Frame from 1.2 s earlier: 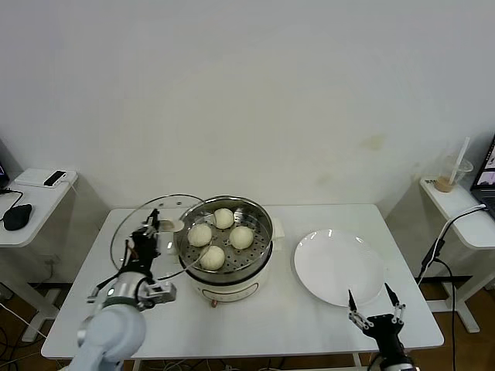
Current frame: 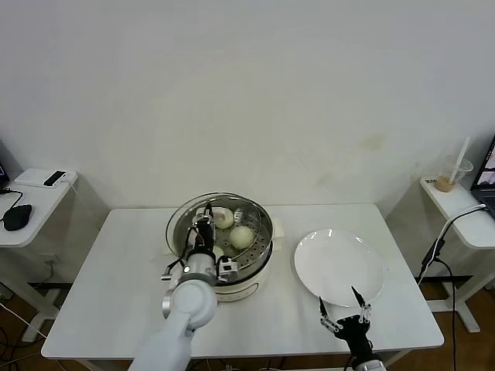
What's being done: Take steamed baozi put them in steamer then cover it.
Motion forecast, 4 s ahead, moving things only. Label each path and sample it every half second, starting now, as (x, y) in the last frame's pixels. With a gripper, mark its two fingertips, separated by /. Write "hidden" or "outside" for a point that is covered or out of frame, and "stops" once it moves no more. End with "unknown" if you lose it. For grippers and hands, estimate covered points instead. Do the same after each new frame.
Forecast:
robot's left gripper: (207, 203)/(208, 204) (217, 205)/(217, 207) (220, 208)/(220, 210) (219, 209)/(219, 211) (217, 208)/(218, 210) (216, 205)/(218, 213) (211, 204)/(218, 226) (180, 226)/(203, 245) (127, 265)/(167, 270)
robot's right gripper: (352, 287)/(321, 296) (346, 288)/(316, 297) (342, 289)/(312, 299) (339, 290)/(309, 300) (337, 290)/(308, 301) (335, 291)/(306, 302) (336, 293)/(307, 303) (344, 295)/(315, 305) (356, 294)/(326, 304)

